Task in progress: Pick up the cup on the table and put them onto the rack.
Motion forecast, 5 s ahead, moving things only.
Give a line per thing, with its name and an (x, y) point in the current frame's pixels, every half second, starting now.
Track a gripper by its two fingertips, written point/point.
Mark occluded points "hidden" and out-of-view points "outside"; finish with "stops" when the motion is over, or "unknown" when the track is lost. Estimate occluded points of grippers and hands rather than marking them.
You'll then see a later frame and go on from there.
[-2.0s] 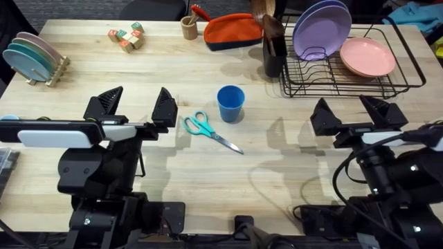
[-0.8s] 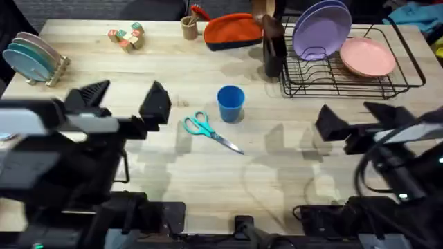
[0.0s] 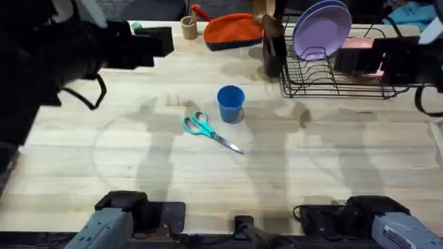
blue plastic cup: (230, 103) (230, 103) (230, 103) (230, 103) (230, 103) (232, 103) (234, 102) (240, 96) (283, 49) (307, 38) (325, 38)
robot's right gripper: (341, 54)/(384, 53) (325, 43)/(361, 41) (261, 66)/(292, 53) (234, 84)/(262, 72) (229, 98)/(255, 88) (229, 95)/(255, 85) (236, 92)/(249, 87) (245, 89)/(245, 89) (301, 26)/(301, 26) (340, 22)/(340, 22) (351, 24)/(351, 24)

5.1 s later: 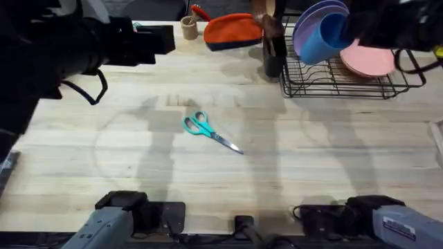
blue plastic cup: (328, 38) (310, 58) (307, 62) (302, 66) (305, 64) (306, 73) stops
robot's right gripper: (345, 29)/(345, 29) (325, 48)/(325, 48) (321, 53)/(321, 53) (315, 61)/(315, 61) (318, 62)/(318, 62) (319, 65)/(319, 65) (319, 67)/(319, 67) (316, 67)/(316, 67) (314, 67)/(319, 68) (312, 64)/(320, 66) (317, 59)/(328, 61)

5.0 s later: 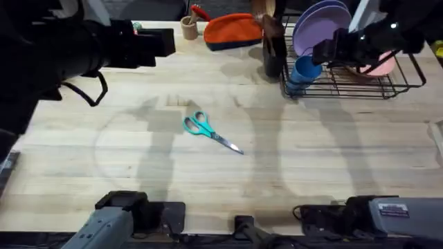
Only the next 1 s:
robot's right gripper: (317, 59)/(328, 61) (313, 61)/(347, 66) (346, 47)/(388, 53)

